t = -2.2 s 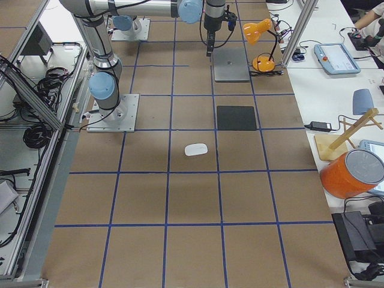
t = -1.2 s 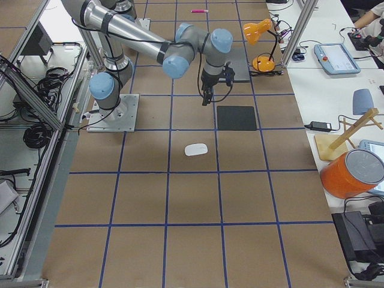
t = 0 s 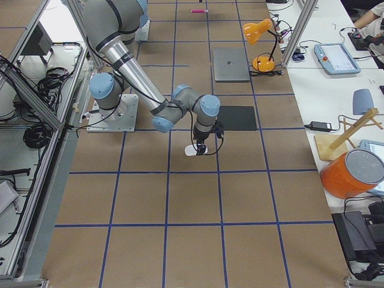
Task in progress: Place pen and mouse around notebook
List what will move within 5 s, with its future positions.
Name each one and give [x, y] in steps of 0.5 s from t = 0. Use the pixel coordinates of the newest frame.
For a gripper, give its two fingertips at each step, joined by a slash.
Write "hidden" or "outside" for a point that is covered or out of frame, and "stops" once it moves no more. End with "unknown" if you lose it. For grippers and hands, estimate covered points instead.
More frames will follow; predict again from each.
white computer mouse: [196, 149] [196, 149] [197, 148] [208, 138] [218, 127] [227, 120] [234, 118] stops
pink pen: [199, 11] [199, 11] [199, 11] [200, 11] [200, 10] [202, 10] [205, 8] [207, 16] [208, 26] [208, 36] [203, 52]
right gripper: [200, 155]/[200, 147] [200, 156]/[200, 147] [201, 155]/[201, 146] [211, 144]/[211, 135] [220, 133]/[220, 123] [229, 126]/[229, 116] [236, 125]/[236, 115] [237, 109]/[237, 100] [237, 90]/[236, 82] [235, 70]/[234, 63] [219, 48]/[219, 43]
left gripper: outside outside [202, 9]/[202, 13] [202, 9]/[202, 12] [203, 9]/[203, 12] [204, 8]/[204, 11] [208, 7]/[209, 10] [208, 14]/[210, 17] [209, 23]/[211, 26] [208, 33]/[211, 36] [204, 48]/[207, 49]

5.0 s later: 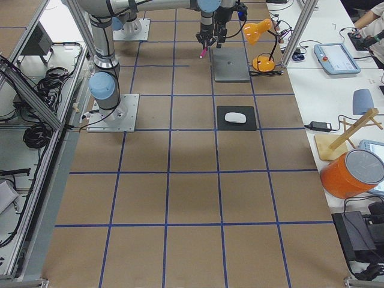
pink pen: [203, 52] [200, 56] [197, 61] [195, 64] stops
right gripper: [219, 48]/[219, 43] [220, 50]/[220, 45] [221, 53]/[221, 47] [222, 55]/[222, 49] [222, 55]/[222, 49] [222, 55]/[222, 49] stops
left gripper: [204, 47]/[207, 49] [201, 52]/[204, 53] [197, 57]/[200, 58] [195, 59]/[199, 61] [194, 56]/[203, 60] [194, 53]/[206, 58] [196, 51]/[208, 57] outside outside outside outside

